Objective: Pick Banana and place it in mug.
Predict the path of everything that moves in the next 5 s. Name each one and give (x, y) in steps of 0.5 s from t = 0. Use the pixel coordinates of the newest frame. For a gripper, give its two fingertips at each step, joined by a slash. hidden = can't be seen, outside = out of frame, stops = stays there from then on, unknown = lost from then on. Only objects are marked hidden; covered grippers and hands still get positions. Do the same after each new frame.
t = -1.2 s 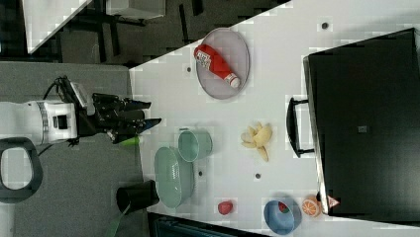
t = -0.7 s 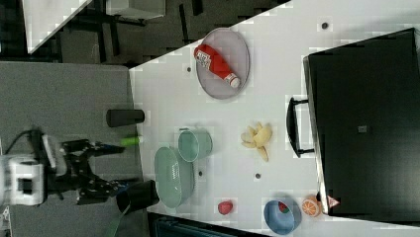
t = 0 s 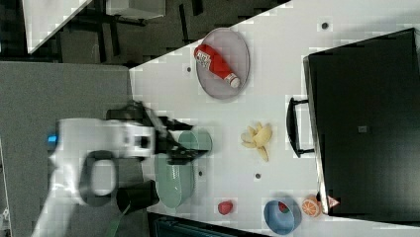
peeled yellow toy banana: (259, 139) (258, 140) (258, 140) (256, 137) (245, 133) (218, 133) (193, 137) (168, 143) (161, 146) (173, 145) (184, 144)
robot gripper: (194, 127)/(209, 151) (217, 133)/(233, 155) (240, 138)/(258, 158) (249, 138)/(263, 152) (239, 136)/(250, 145) (211, 136)/(222, 146) (185, 140)/(197, 151) (161, 147)/(174, 157) (153, 148)/(166, 159) (163, 143)/(174, 157) (174, 139)/(182, 155)

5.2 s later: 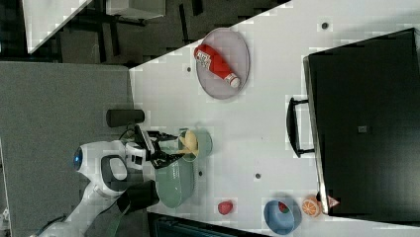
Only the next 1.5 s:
robot gripper: (178, 137)/(185, 155) (158, 128)/(170, 150) (138, 120)/(155, 145) (121, 112)/(142, 140)

